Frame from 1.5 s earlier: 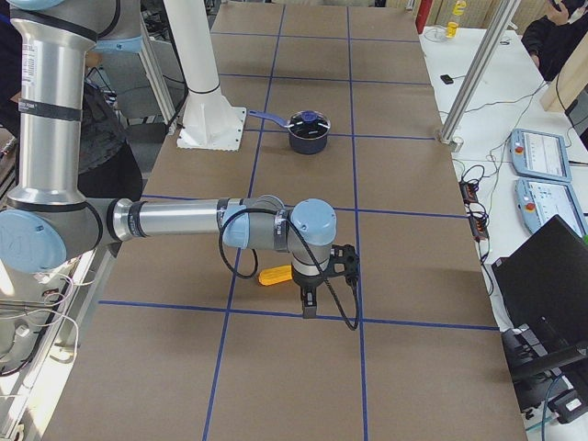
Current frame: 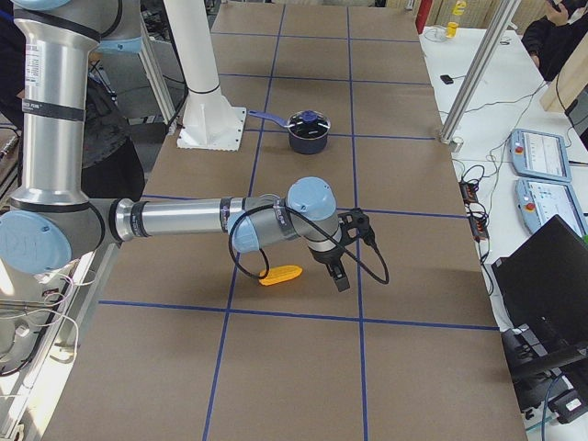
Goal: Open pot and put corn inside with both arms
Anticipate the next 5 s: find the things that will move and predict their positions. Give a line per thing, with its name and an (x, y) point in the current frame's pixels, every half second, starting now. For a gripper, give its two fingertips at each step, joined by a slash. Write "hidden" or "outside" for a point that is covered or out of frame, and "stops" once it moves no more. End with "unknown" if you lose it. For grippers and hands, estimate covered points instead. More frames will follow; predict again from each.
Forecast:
glass lid with blue knob: (309, 122) (309, 122) (309, 122) (309, 122) (309, 122) (309, 122) (309, 122) (309, 122) (309, 122) (309, 122) (317, 101)
robot's left gripper: outside outside (341, 17)/(333, 22) (335, 51)/(327, 59) (327, 76)/(320, 86) (318, 98)/(312, 109) (311, 106)/(304, 118) (310, 111)/(304, 123) (310, 113)/(305, 124) (310, 115)/(305, 123) (314, 105)/(310, 112)
robot's right gripper: (329, 257)/(342, 286) (337, 248)/(347, 278) (336, 242)/(344, 271) stops

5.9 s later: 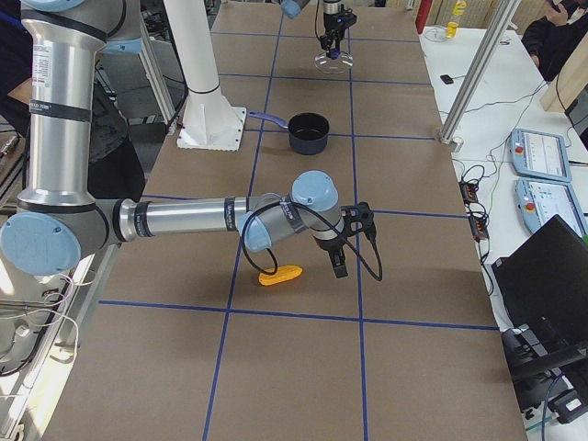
glass lid with blue knob: (334, 61) (319, 46) (314, 46) (310, 47) (308, 49) stops
robot's left gripper: (336, 54)/(328, 60) (323, 40)/(314, 44) (312, 38)/(304, 42) (311, 41)/(303, 44) (311, 42)/(303, 46) (313, 40)/(302, 46) (322, 24)/(314, 31) outside/(322, 5) outside stops
robot's right gripper: (336, 242)/(343, 272) (336, 242)/(343, 272) (336, 242)/(343, 272) (336, 242)/(343, 272) (336, 242)/(343, 272) (335, 242)/(343, 272) (335, 242)/(342, 272) (338, 237)/(344, 266) (330, 231)/(333, 257) (301, 246)/(304, 271) (290, 262)/(293, 286)

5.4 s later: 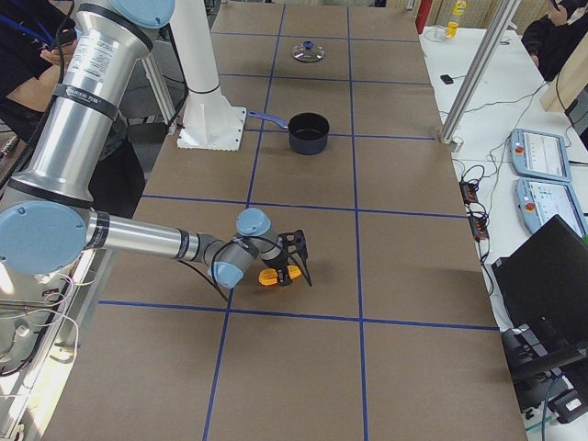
yellow corn cob: (280, 275) (304, 235) (324, 196) (317, 163) (311, 130) hidden hidden hidden (308, 133) stops
robot's right gripper: (288, 268)/(290, 282) (296, 250)/(298, 260) (336, 187)/(338, 196) (338, 128)/(338, 136) (322, 114)/(322, 124) (324, 112)/(324, 130) (358, 134)/(362, 151) (376, 185)/(385, 206) (351, 241)/(358, 268) (326, 273)/(328, 304) (321, 279)/(322, 310)

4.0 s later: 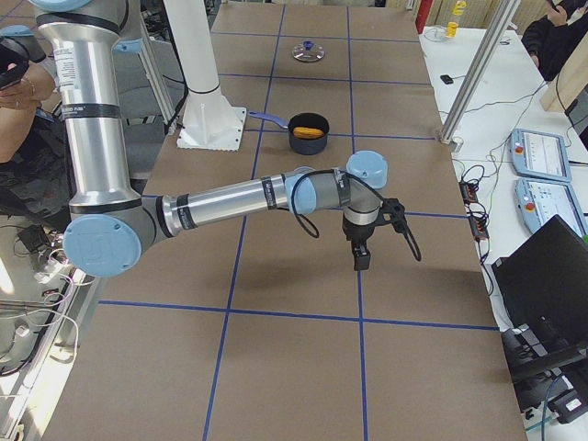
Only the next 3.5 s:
robot's right gripper: (350, 242)/(357, 269) (326, 273)/(327, 304) (321, 279)/(322, 310) stops

